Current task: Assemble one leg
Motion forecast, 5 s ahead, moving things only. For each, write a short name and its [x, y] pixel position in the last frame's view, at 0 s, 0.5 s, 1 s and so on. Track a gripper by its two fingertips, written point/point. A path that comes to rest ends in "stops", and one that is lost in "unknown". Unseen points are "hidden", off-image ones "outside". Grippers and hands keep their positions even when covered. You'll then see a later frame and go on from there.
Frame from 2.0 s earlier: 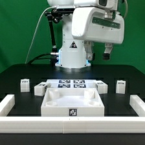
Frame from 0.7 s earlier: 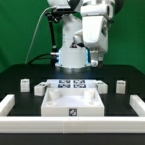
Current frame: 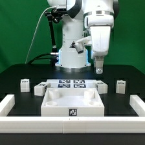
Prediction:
white square tabletop: [73, 103] [73, 103] [73, 103] [77, 104] stops
gripper: [99, 73]/[97, 73] [97, 75]/[94, 75] [85, 88]/[83, 85] [78, 91]/[78, 89] [78, 91]/[78, 89] [84, 88]/[83, 86] [87, 87]/[84, 84] [86, 90]/[84, 87] [84, 95]/[82, 90] [76, 98]/[75, 93] [74, 98]/[73, 94]

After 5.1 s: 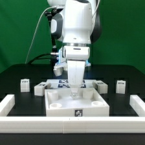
white square tabletop: [76, 104] [69, 102] [69, 102] [76, 102] [86, 104] [98, 107] [109, 109] stops
gripper: [73, 97]/[73, 95] [73, 96]/[73, 96] [73, 96]/[73, 96] [83, 94]/[83, 94] [84, 95]/[83, 94] [94, 97]/[94, 97] [107, 101]/[106, 100] [107, 101]/[106, 100] [109, 104]/[105, 97] [109, 105]/[104, 96] [113, 87]/[110, 82]

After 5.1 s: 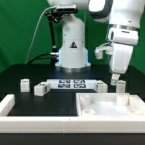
gripper: [114, 85]/[112, 80] [109, 85]/[114, 81] [108, 82]/[123, 81] [108, 82]/[127, 82] [110, 82]/[130, 83] [111, 80]/[130, 81] [109, 78]/[129, 78] [108, 80]/[127, 81] [111, 81]/[130, 83] [113, 84]/[132, 85] [118, 84]/[126, 85]

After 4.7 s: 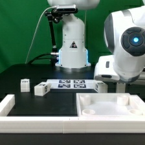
white table leg: [121, 87] [122, 87] [121, 81] [122, 76] [123, 72] [123, 70] [128, 71] [129, 73] [132, 78] [136, 88] [138, 94]
gripper: [115, 84]/[130, 85] [118, 84]/[126, 85] [116, 78]/[125, 78] [116, 71]/[125, 71] [116, 74]/[125, 74] [117, 68]/[126, 67] [122, 70]/[132, 69] [122, 73]/[132, 72] [121, 75]/[132, 74] [129, 85]/[141, 84] [131, 91]/[142, 90]

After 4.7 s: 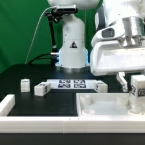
white table leg: [138, 93] [137, 95] [137, 97] [136, 98] [136, 98] [136, 98] [136, 98] [136, 98] [136, 98] [135, 98] [134, 98]
gripper: [130, 91]/[141, 90] [129, 94]/[140, 93] [128, 96]/[139, 95] [123, 97]/[144, 96] [121, 97]/outside [120, 90]/outside [121, 93]/outside [122, 95]/outside [128, 95]/[144, 92] [129, 94]/[142, 92] [127, 92]/[139, 94]

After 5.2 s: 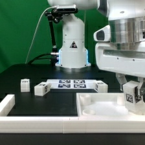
white table leg: [133, 98] [134, 98] [134, 98] [134, 98] [134, 98] [134, 98] [133, 98] [134, 98] [135, 98] [136, 99] [136, 99]
gripper: [127, 92]/[137, 94] [130, 90]/[135, 94] [131, 90]/[136, 95] [125, 89]/[143, 97] [121, 91]/outside [119, 93]/outside [124, 94]/[141, 93] [127, 94]/[140, 94] [128, 94]/[138, 96] [131, 93]/[135, 97] [132, 92]/[135, 98]

